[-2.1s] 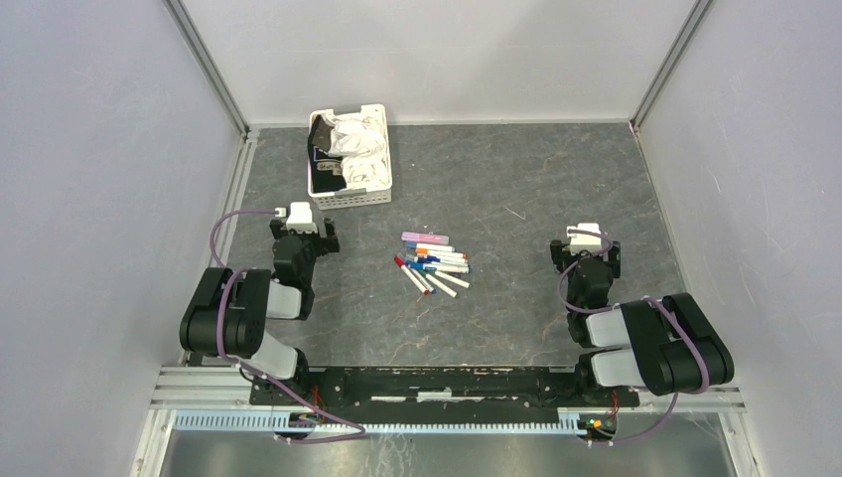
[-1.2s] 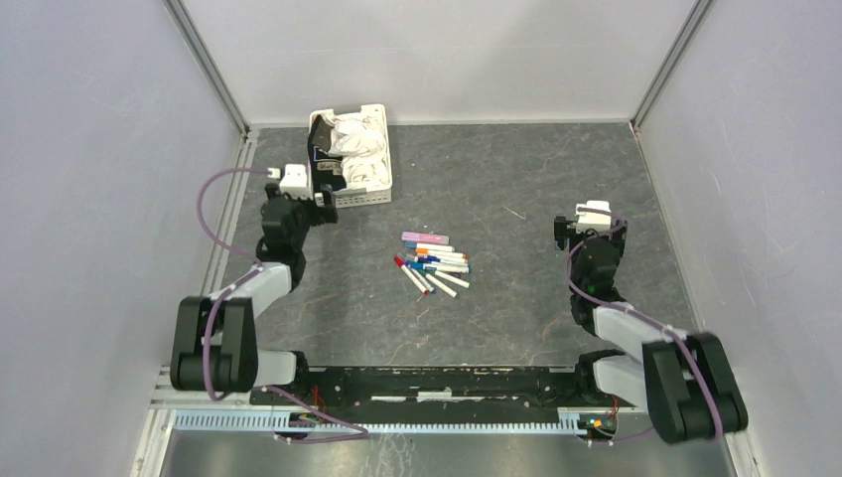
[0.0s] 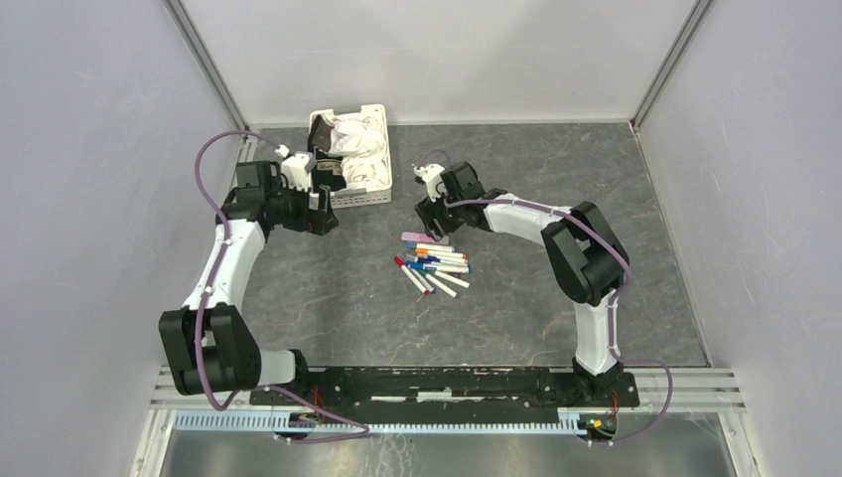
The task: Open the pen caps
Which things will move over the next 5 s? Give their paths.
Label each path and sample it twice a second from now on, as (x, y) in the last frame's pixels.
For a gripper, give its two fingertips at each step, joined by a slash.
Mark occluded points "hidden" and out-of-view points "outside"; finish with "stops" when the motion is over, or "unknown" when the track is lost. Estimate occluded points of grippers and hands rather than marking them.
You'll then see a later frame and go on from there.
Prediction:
pink highlighter: (425, 237) (423, 236) (422, 235) (423, 233) (424, 230) (423, 231) (424, 232) (428, 228) (430, 230) (407, 239) (380, 250)
pink highlighter cap: (409, 236) (408, 235) (408, 233) (409, 230) (412, 223) (410, 225) (411, 226) (415, 223) (417, 223) (393, 232) (365, 246)
robot's left gripper: (307, 215)/(336, 222) (309, 216)/(338, 224) (312, 219)/(340, 230) (317, 218)/(342, 232) (326, 222)/(347, 240) (328, 223)/(347, 243) (329, 223)/(348, 243) (331, 223)/(348, 244) (338, 225)/(352, 249) (359, 229)/(366, 260) (366, 237)/(368, 268)
robot's right gripper: (428, 233)/(446, 217) (426, 231)/(441, 218) (423, 238)/(437, 222) (427, 241)/(436, 230) (429, 241)/(436, 233) (418, 232)/(430, 217) (422, 234)/(430, 224) (429, 237)/(437, 227) (440, 236)/(440, 236) (415, 241)/(415, 240) (386, 249)/(386, 247)

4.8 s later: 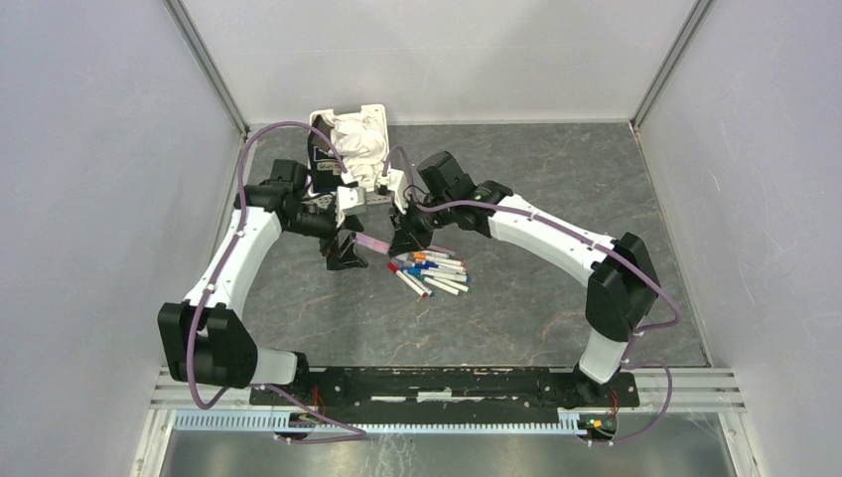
pink highlighter: (379, 246) (381, 257) (378, 260) (383, 266) (426, 274) (469, 240) (489, 246) (510, 255) (517, 258) stops
pink highlighter cap: (364, 241) (366, 255) (362, 257) (367, 262) (347, 255) (349, 259) (341, 256) (331, 251) stops
robot's left gripper: (364, 231)/(368, 263) (369, 252)/(368, 265) (369, 257)/(369, 266) (375, 262)/(373, 271) (356, 252)/(355, 261) (357, 258)/(356, 266) (356, 243)/(359, 257) (346, 219)/(362, 244) (315, 182)/(339, 203) (313, 187)/(338, 207) (317, 194)/(340, 214)
robot's right gripper: (391, 249)/(392, 248) (385, 257)/(385, 256) (373, 266)/(375, 259) (383, 272)/(383, 270) (419, 280)/(420, 277) (460, 242)/(463, 239) (510, 257)/(515, 256) (502, 246)/(524, 240) (437, 232)/(448, 223) (433, 249)/(441, 241) (431, 249)/(438, 242)

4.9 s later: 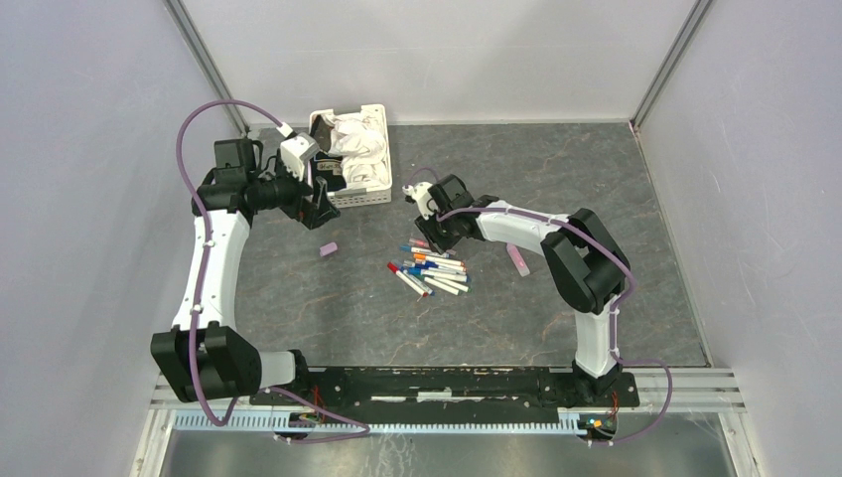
thin pink pen: (432, 246) (432, 246) (432, 246) (433, 248) (407, 252) (392, 263) (390, 267) (389, 268) (418, 272) (471, 262) (500, 260)
thin pink pen cap: (417, 242) (417, 242) (417, 242) (419, 239) (392, 244) (376, 256) (374, 263) (373, 264) (338, 249) (333, 254) hidden
thick white and blue marker: (438, 274) (438, 274) (438, 276) (435, 293) (426, 336) (421, 365) (420, 373) stops
blue marker cap: (414, 271) (414, 271) (414, 275) (411, 289) (402, 332) (396, 359) (395, 366) stops
robot's left gripper: (315, 192)/(339, 211) (320, 197)/(342, 217) (320, 199)/(342, 219) (330, 210)/(346, 236) (361, 233)/(366, 265) (376, 247)/(374, 278) (377, 265)/(376, 267) (376, 268)/(376, 270) (374, 268)/(374, 269) (336, 246)/(336, 247) (346, 261)/(347, 262)
robot's right gripper: (433, 248)/(439, 241) (424, 234)/(429, 229) (430, 249)/(436, 243) (437, 249)/(437, 249) (416, 243)/(416, 243) (390, 258)/(390, 258) (387, 265)/(387, 264) (382, 272)/(383, 266) (385, 272)/(385, 272) (454, 279)/(454, 279) (496, 250)/(496, 250)

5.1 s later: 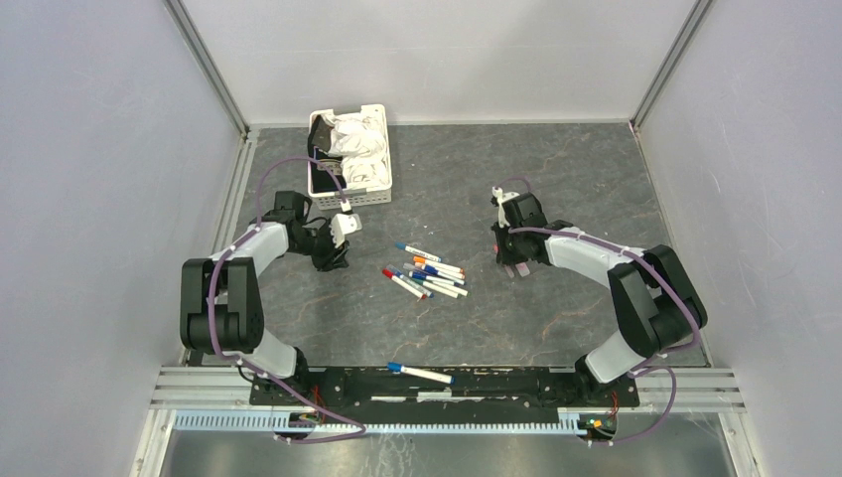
white pen with light blue tip: (417, 252) (417, 252) (417, 252) hidden (419, 251) (425, 246) (420, 246) (412, 242) (397, 243) (380, 271) (382, 269)
light blue pen cap: (400, 245) (400, 245) (400, 245) hidden (402, 244) (408, 237) (403, 239) (396, 233) (379, 234) (362, 266) (360, 264)
robot's left gripper: (345, 254)/(349, 264) (347, 235)/(353, 257) (316, 189)/(335, 215) (312, 192)/(333, 215) (316, 205)/(336, 227) (322, 211)/(338, 234) (325, 215)/(340, 239) (329, 223)/(340, 249) (356, 243)/(356, 275) (365, 262)/(364, 272) (363, 267)/(362, 269)
robot's right gripper: (500, 259)/(502, 258) (494, 257)/(506, 254) (435, 287)/(448, 274) (413, 263)/(425, 251) (413, 257)/(421, 249) (423, 251)/(429, 245) (413, 249)/(419, 242) (404, 229)/(406, 227) (383, 251)/(384, 250) (368, 264)/(368, 263) (364, 272)/(366, 266)

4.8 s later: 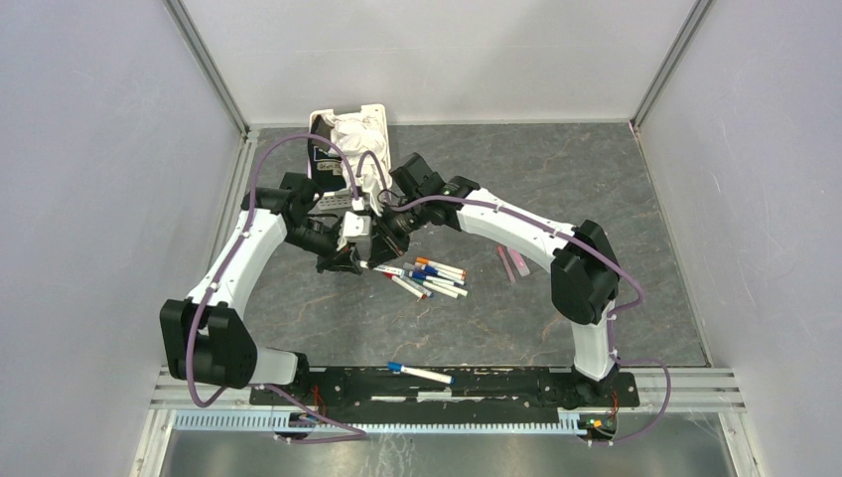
white pen with light blue tip: (380, 268) (384, 270) (387, 271) (388, 272) (437, 276) (495, 248) (539, 253) (541, 254) hidden (541, 254) (541, 254)
light blue pen cap: (360, 264) (359, 264) (358, 264) (362, 268) (341, 251) (354, 246) (354, 254) stops
robot's left gripper: (363, 269)/(363, 270) (362, 267)/(362, 272) (364, 263)/(361, 276) (367, 269)/(367, 272) (335, 251)/(335, 254) (360, 246)/(361, 249) (359, 247)/(360, 253) (359, 222)/(367, 249) (326, 170)/(349, 195) (320, 179)/(344, 201) (323, 189)/(346, 210)
robot's right gripper: (368, 265)/(369, 263) (364, 270)/(364, 270) (373, 272)/(373, 272) (374, 275)/(374, 274) (430, 281)/(430, 281) (490, 242)/(490, 242) (537, 242)/(538, 242) (534, 245)/(543, 244) (516, 240)/(537, 237) (423, 344)/(434, 320) (424, 377)/(429, 355)

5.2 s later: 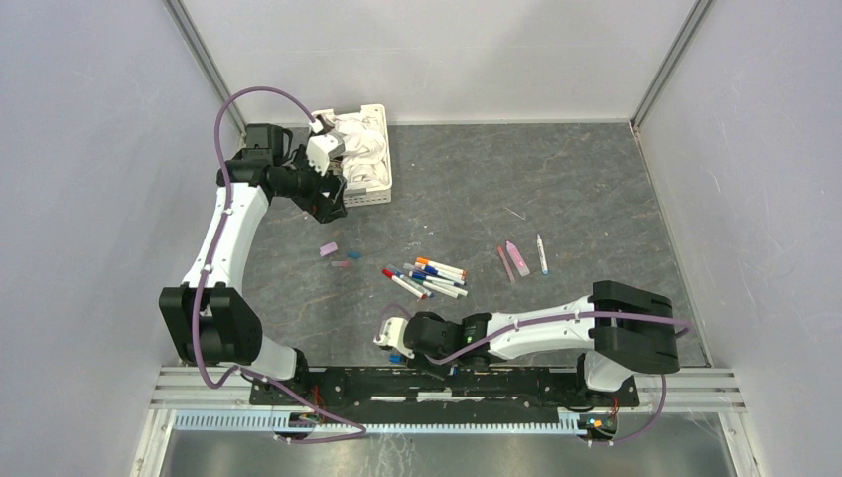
thick white and blue marker: (422, 365) (428, 318) (406, 281) (398, 285) (401, 288) (400, 281) (402, 283) (414, 289) (432, 299) (473, 275) (533, 249)
blue marker cap: (396, 358) (404, 305) (382, 268) (371, 274) (375, 279) (376, 268) hidden hidden hidden hidden (353, 258)
robot's left gripper: (323, 191)/(346, 212) (343, 224)/(355, 250) (370, 258)/(367, 290) (373, 275)/(371, 285) (377, 279)/(376, 285) (380, 266)/(374, 291) (384, 270)/(379, 285) (380, 273)/(378, 278) (347, 252)/(346, 257) (365, 248)/(365, 252) (367, 244)/(368, 255)
robot's right gripper: (424, 369)/(426, 361) (426, 309)/(426, 309) (406, 285)/(406, 285) (399, 286)/(399, 286) (393, 290)/(395, 285) (395, 283)/(395, 283) (394, 282)/(394, 281) (394, 284)/(394, 284) (422, 296)/(422, 296) (504, 236)/(505, 236) (530, 245)/(530, 245)

